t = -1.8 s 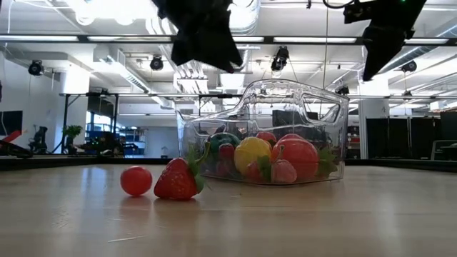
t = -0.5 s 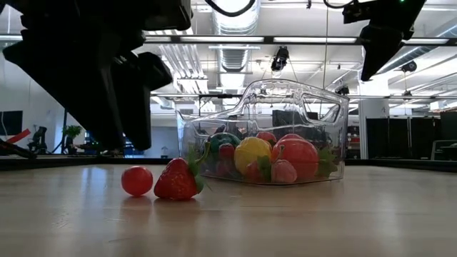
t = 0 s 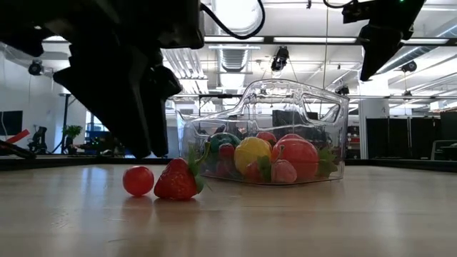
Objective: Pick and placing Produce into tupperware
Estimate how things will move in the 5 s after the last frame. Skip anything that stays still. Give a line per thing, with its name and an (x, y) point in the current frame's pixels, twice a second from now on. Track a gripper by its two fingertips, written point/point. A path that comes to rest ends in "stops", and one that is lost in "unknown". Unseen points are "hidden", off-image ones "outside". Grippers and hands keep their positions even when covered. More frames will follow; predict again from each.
small round red fruit: (138, 181) (136, 181) (134, 181) (164, 133) (202, 73) hidden hidden hidden hidden hidden hidden
robot's left gripper: (160, 155)/(144, 156) (151, 174)/(132, 177) (144, 179)/(128, 183) (141, 172)/(129, 173) (195, 69)/(196, 68) (233, 103)/(240, 101) (226, 68)/(231, 53) (183, 78)/(160, 55) (192, 121)/(173, 108) (194, 145)/(175, 138) (195, 162)/(179, 161)
robot's right gripper: (362, 80)/(368, 75) (363, 80)/(368, 75) (363, 81)/(368, 76) (362, 81)/(368, 76) (363, 80)/(369, 75) (357, 40)/(369, 43) (363, 54)/(376, 56) (367, 65)/(380, 65) stops

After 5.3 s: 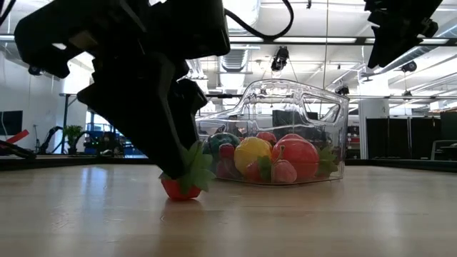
red strawberry with green leaves: (185, 175) (189, 176) (188, 177) (188, 178) (186, 167) (178, 114) (187, 69) (236, 89) (240, 132) stops
robot's left gripper: (198, 171)/(183, 173) (186, 184)/(168, 190) (201, 174)/(187, 177) (198, 176)/(188, 178) (196, 178)/(187, 180) (192, 149)/(186, 147) (189, 58)/(189, 56) (231, 80)/(238, 74) (235, 53)/(251, 33) outside (211, 1)/outside
robot's right gripper: (369, 67)/(380, 66) (369, 67)/(380, 66) (369, 67)/(380, 66) (369, 67)/(380, 66) (369, 67)/(380, 66) (369, 67)/(380, 66) (370, 68)/(380, 66) (372, 69)/(382, 68) (376, 72)/(385, 70) (371, 8)/(364, 29) (389, 11)/(383, 38)

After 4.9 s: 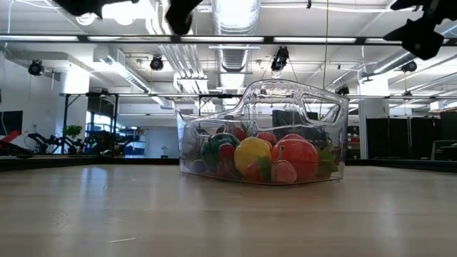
robot's left gripper: outside (157, 15)/outside (123, 45)/(115, 20) (127, 81)/(124, 57) (128, 88)/(126, 66) stops
robot's right gripper: (389, 18)/(383, 44) outside/(392, 25) (379, 14)/(371, 39) (366, 62)/(365, 86) (366, 67)/(366, 90) stops

